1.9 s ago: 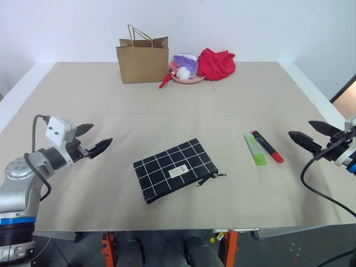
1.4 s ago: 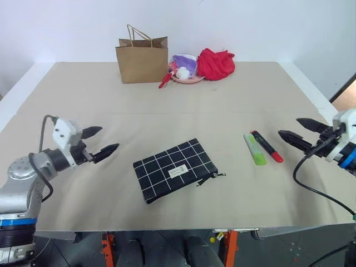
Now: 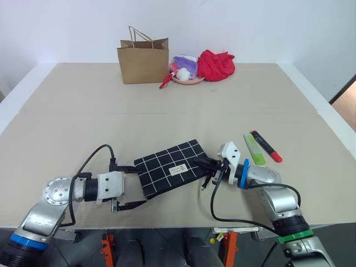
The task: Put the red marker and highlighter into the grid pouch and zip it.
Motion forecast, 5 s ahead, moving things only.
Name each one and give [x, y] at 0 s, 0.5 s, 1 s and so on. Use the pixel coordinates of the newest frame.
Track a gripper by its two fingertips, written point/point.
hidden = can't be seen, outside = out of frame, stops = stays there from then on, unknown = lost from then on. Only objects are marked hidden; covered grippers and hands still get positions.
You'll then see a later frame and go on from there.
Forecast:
black grid pouch: [175, 169] [175, 163] [176, 156] [175, 150] [177, 152] stops
left gripper: [142, 170]/[147, 201] [150, 167]/[153, 188] [154, 164]/[155, 175] [157, 161]/[156, 165] [160, 163]/[158, 167] [162, 165]/[160, 168] stops
right gripper: [197, 158]/[193, 161] [201, 150]/[195, 158] [207, 140]/[199, 153] [220, 137]/[209, 158] [217, 151]/[212, 162] [215, 163]/[214, 166] [214, 162]/[212, 168] [218, 156]/[213, 169] [224, 152]/[218, 165] [232, 153]/[225, 164] [228, 156]/[221, 167]

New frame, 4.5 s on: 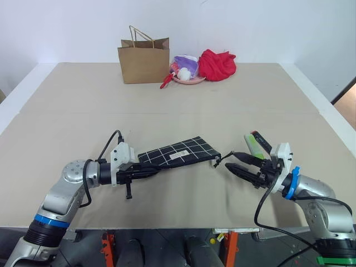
black grid pouch: [179, 154] [179, 154] [180, 154] [179, 152] [178, 152] [178, 152] [178, 152] [178, 151] [181, 150] [186, 156] [186, 158]
right gripper: [232, 153]/[225, 164] [228, 156]/[221, 167] [216, 152]/[215, 155] [192, 157]/[191, 160] [177, 162]/[176, 165] [173, 166]/[173, 170] [172, 168]/[172, 171] [170, 165]/[168, 171] [194, 160]/[190, 180] [253, 142]/[237, 153] [264, 148]/[245, 155]

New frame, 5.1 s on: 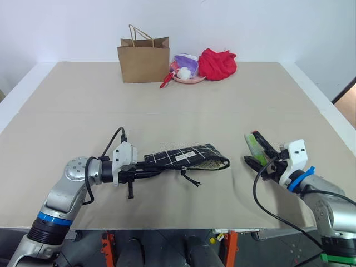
black grid pouch: [186, 158] [186, 157] [187, 158] [189, 159] [190, 160] [191, 159] [191, 159] [192, 158] [192, 158] [193, 159] [194, 161]
green highlighter: [256, 150] [252, 149] [244, 155] [236, 162] [230, 167] [233, 171] [226, 170] [214, 169] [209, 164] [207, 164] [206, 164]
left gripper: [165, 166]/[164, 170] [165, 166]/[164, 169] [166, 166]/[165, 169] [167, 165]/[166, 169] [168, 165]/[166, 169] [168, 165]/[167, 169] [171, 166]/[169, 169] stops
right gripper: [263, 150]/[244, 157] [259, 154]/[249, 157] [253, 158]/[245, 165] [247, 162]/[241, 172] [242, 166]/[238, 178] [244, 169]/[241, 181] [237, 168]/[234, 180] [225, 166]/[222, 177] [238, 159]/[231, 171] [255, 155]/[247, 163] [273, 152]/[263, 155]

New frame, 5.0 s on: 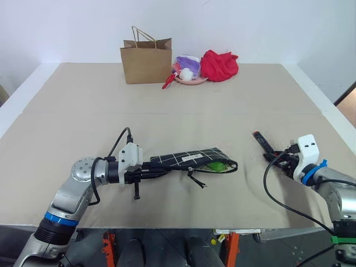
black marker with red cap: [268, 147] [254, 159] [240, 172] [235, 176] [239, 173] [221, 165] [205, 160] [204, 161] hidden [203, 159] [203, 158]
right gripper: [273, 152]/[263, 155] [262, 161]/[256, 167] [249, 172]/[245, 181] [246, 175]/[243, 185] [249, 172]/[245, 182] [230, 164]/[224, 176] [231, 166]/[233, 188] [215, 169]/[220, 197] [200, 175]/[202, 195] [195, 181]/[196, 186] [198, 180]/[198, 184]

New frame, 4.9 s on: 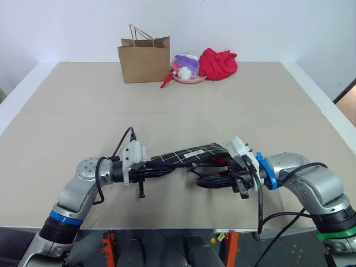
left gripper: [176, 166]/[175, 170] [176, 167]/[175, 171] [176, 167]/[175, 171] [176, 167]/[175, 171] [176, 167]/[175, 171] [176, 167]/[175, 171] [176, 167]/[175, 171] [173, 166]/[171, 170] [171, 166]/[169, 169] stops
right gripper: [196, 180]/[196, 184] [205, 179]/[206, 184] [205, 179]/[206, 184] [205, 179]/[206, 184] [205, 179]/[206, 184] [210, 177]/[211, 181] [228, 164]/[228, 167] [239, 163]/[240, 166] [245, 161]/[246, 164] [249, 159]/[250, 162] [249, 159]/[250, 162]

